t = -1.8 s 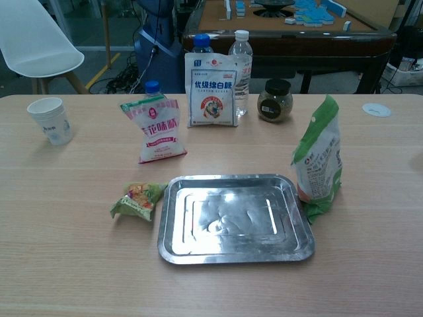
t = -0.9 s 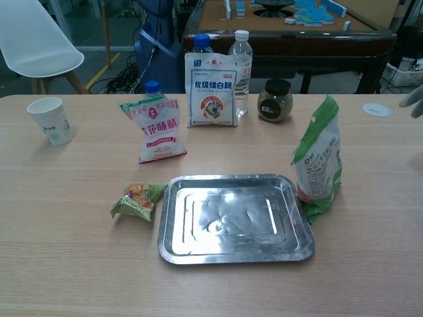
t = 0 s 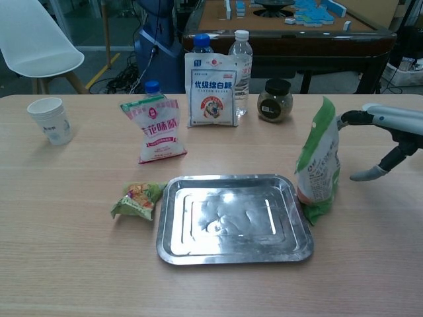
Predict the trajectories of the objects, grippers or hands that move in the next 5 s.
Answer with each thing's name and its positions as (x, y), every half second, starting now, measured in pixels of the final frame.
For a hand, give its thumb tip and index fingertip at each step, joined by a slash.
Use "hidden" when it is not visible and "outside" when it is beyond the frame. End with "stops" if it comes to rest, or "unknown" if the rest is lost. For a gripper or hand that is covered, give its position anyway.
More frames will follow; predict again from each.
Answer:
green and white corn starch bag: (319, 163) (328, 165) (327, 164) (327, 165) (324, 162) (319, 160) (301, 162) (289, 161) (287, 169) stops
robot hand: (351, 178)/(329, 132) (387, 198)/(362, 153) (393, 192)/(368, 144) (356, 214)/(335, 166) (345, 202)/(330, 166) (335, 189)/(322, 164) (324, 178)/(308, 155) (310, 173)/(293, 147) (306, 175)/(287, 150) (309, 178)/(290, 153) (309, 182)/(295, 156)

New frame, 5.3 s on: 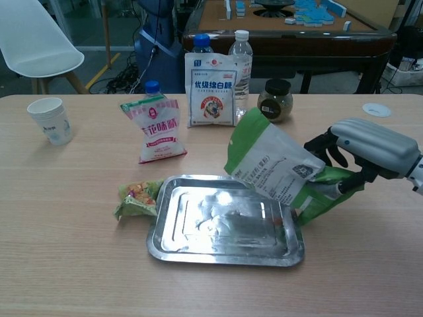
green and white corn starch bag: (288, 168) (287, 170) (293, 178) (303, 186) (314, 190) (331, 190) (352, 192) (360, 193) stops
robot hand: (307, 185)/(297, 158) (308, 189)/(299, 161) (315, 198)/(306, 171) (325, 210)/(315, 181) (340, 226)/(324, 184) (363, 231)/(346, 182) (386, 229)/(378, 171) (403, 223)/(396, 157) outside outside outside

